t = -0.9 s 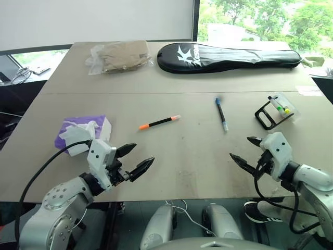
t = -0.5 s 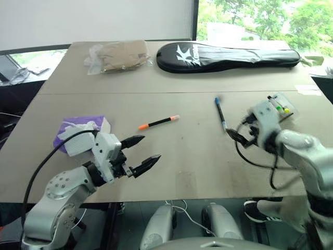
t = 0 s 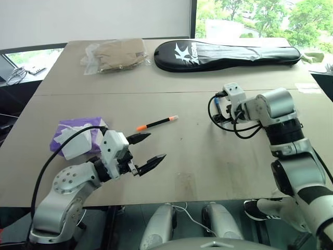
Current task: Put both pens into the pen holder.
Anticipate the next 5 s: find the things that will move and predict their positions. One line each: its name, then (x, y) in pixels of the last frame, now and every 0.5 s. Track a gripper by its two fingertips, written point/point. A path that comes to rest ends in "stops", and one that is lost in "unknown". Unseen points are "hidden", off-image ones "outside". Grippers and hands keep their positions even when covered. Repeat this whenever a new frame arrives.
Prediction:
black pen with blue cap: (222, 115) (225, 114) (247, 94) (269, 74) (275, 76) (269, 89) (252, 107) (242, 111) (239, 111) (238, 111) (266, 62)
left gripper: (151, 134)/(166, 154) (150, 128)/(169, 145) (165, 120)/(182, 139) (180, 112)/(196, 134) (187, 110)/(202, 133) (184, 107)/(200, 131) (163, 102)/(180, 121) (157, 107)/(174, 124) (155, 112)/(172, 128) (155, 115)/(173, 130) (164, 109)/(182, 126)
right gripper: (233, 109)/(214, 117) (227, 109)/(222, 111) (249, 91)/(244, 94) (271, 73)/(266, 77) (281, 72)/(271, 79) (286, 77)/(265, 92) (284, 81)/(260, 97) (255, 87)/(229, 96) (249, 94)/(229, 97) (241, 101)/(234, 103) (267, 55)/(262, 58)

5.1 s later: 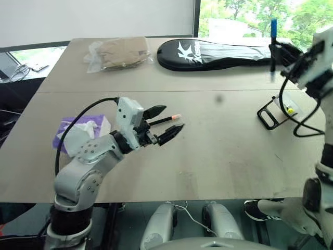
black pen with blue cap: (273, 50) (275, 74) (277, 97) (284, 101) stops
black pen with orange cap: (160, 122) (160, 122) (160, 122) (160, 122) (166, 123) (183, 122) (199, 125) (227, 117) (280, 97) (294, 94) hidden
left gripper: (166, 107)/(184, 124) (181, 108)/(193, 132) (185, 110)/(198, 134) (151, 109)/(166, 126) (159, 122)/(164, 128) (174, 126)/(176, 129) (184, 124)/(186, 131) (185, 115)/(189, 128) (186, 110)/(193, 125) (188, 107)/(196, 124) (191, 102)/(201, 119)
right gripper: (274, 43)/(270, 46) (274, 67)/(270, 70) (280, 79)/(265, 93) (252, 95)/(233, 117) (230, 119)/(214, 137) (209, 117)/(198, 124) (203, 107)/(200, 108) (230, 99)/(227, 101) (278, 80)/(273, 84) (283, 82)/(276, 87) (275, 86)/(260, 95)

